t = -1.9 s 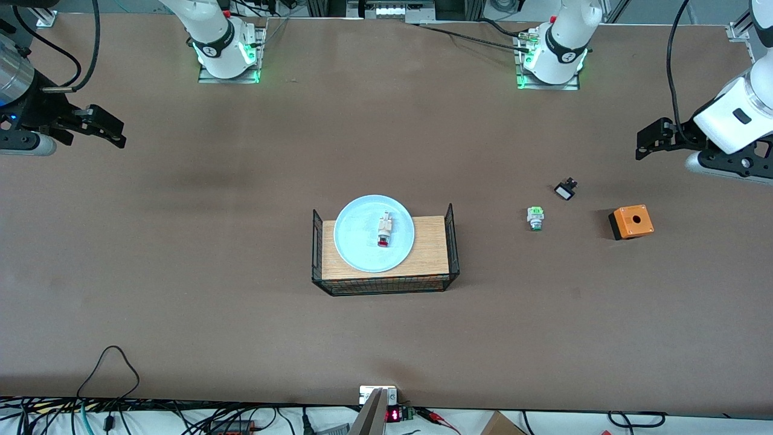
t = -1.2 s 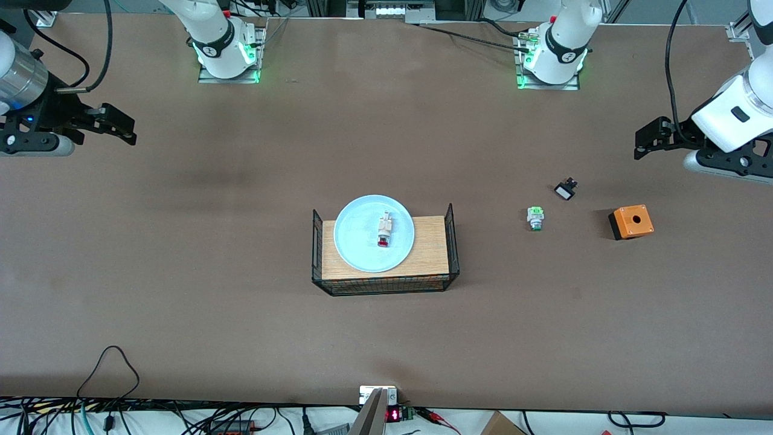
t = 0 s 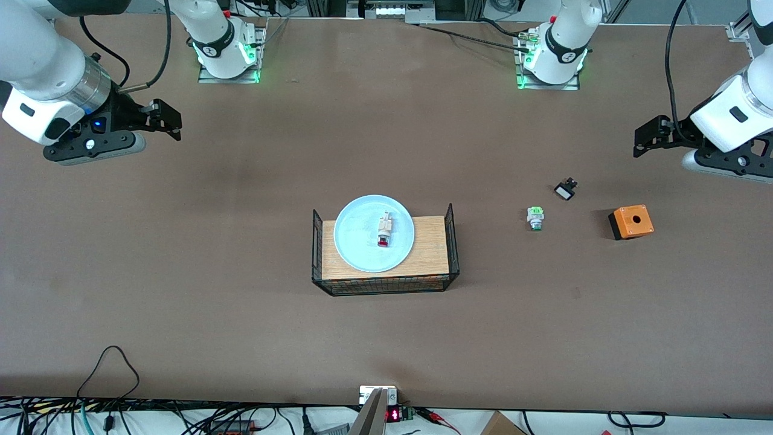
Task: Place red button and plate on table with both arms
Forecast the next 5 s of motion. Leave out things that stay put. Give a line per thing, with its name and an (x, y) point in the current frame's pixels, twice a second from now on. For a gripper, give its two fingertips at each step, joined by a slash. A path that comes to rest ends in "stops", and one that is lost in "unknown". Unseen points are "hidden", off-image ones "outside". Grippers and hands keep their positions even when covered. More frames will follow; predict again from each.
robot's left gripper: (636, 153)/(684, 162) (635, 153)/(684, 161) (631, 152)/(680, 161) (614, 148)/(662, 158) (498, 166)/(543, 171) (422, 214)/(463, 220) (383, 210)/(423, 214) (366, 215)/(404, 221) (356, 212)/(392, 219) (368, 220)/(389, 224) (388, 221)/(401, 222)
robot's right gripper: (130, 146)/(177, 137) (140, 145)/(186, 135) (157, 149)/(202, 137) (178, 161)/(222, 147) (189, 167)/(232, 152) (201, 174)/(243, 158) (207, 176)/(248, 160) (230, 172)/(270, 156) (248, 169)/(288, 151) stops

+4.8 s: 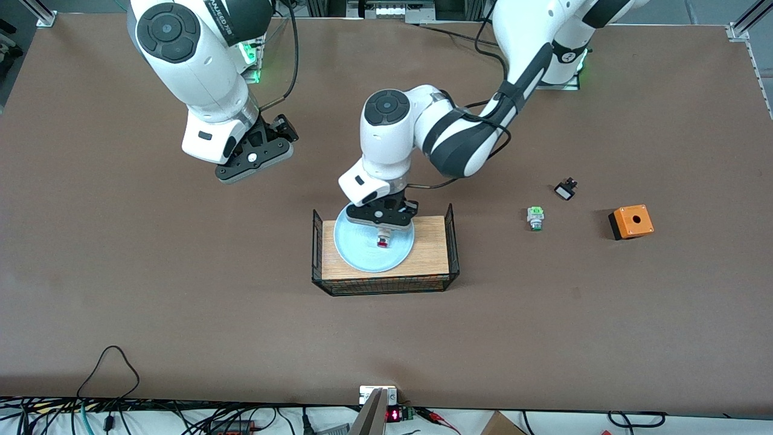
red push button: (384, 230) (418, 209) (487, 221) (539, 233) (562, 241) (573, 247) (567, 244) stops
robot's left gripper: (379, 223)/(392, 225) (407, 199)/(422, 199) (478, 210)/(493, 209) (551, 226)/(565, 228) (574, 241)/(585, 243) (569, 242)/(580, 244) (562, 242)/(573, 244) (554, 238)/(582, 244) (565, 232)/(598, 240) (574, 229)/(610, 238) (603, 214)/(645, 223)
robot's right gripper: (246, 171)/(286, 153) (264, 164)/(303, 145) (302, 161)/(336, 138) (343, 178)/(368, 153) (366, 205)/(383, 181) (370, 217)/(384, 192) (374, 216)/(383, 199) (377, 214)/(382, 203) (382, 208)/(382, 207) (384, 206)/(384, 206) (387, 186)/(387, 186)

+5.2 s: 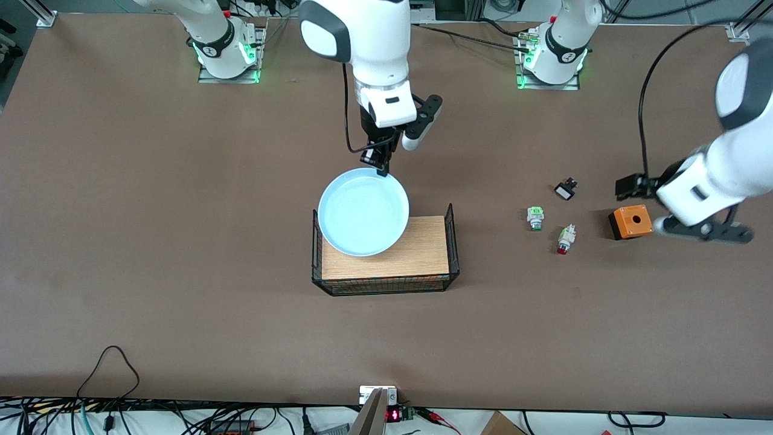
light blue plate: (364, 211) (305, 213) (220, 229) (173, 232) (172, 232) (187, 232) (198, 219) (204, 209) (208, 202) stops
robot's left gripper: (619, 196)/(665, 203) (636, 166)/(685, 166) (632, 164)/(680, 164) (629, 162)/(676, 162) (626, 159)/(673, 160) stops
robot's right gripper: (382, 175)/(383, 175) (330, 170)/(331, 169) (226, 188)/(227, 187) (183, 196)/(183, 195) (194, 202)/(194, 202) (207, 203)/(208, 203) (221, 199)/(222, 198) (231, 197)/(231, 197) (236, 197)/(237, 196) (231, 200)/(245, 199) (214, 201)/(248, 202)

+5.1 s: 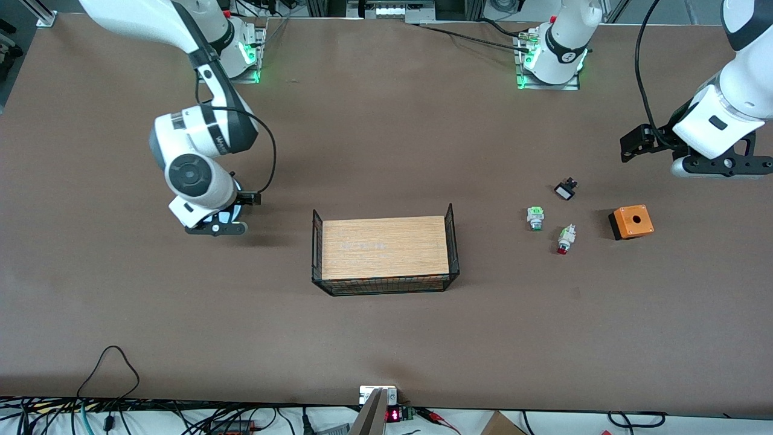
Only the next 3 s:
robot's right gripper: (213, 201)/(248, 202) (179, 203)/(217, 202) (143, 186)/(185, 183) (98, 159)/(144, 159) (93, 148)/(140, 150) (86, 140)/(133, 144) (90, 138)/(138, 137)

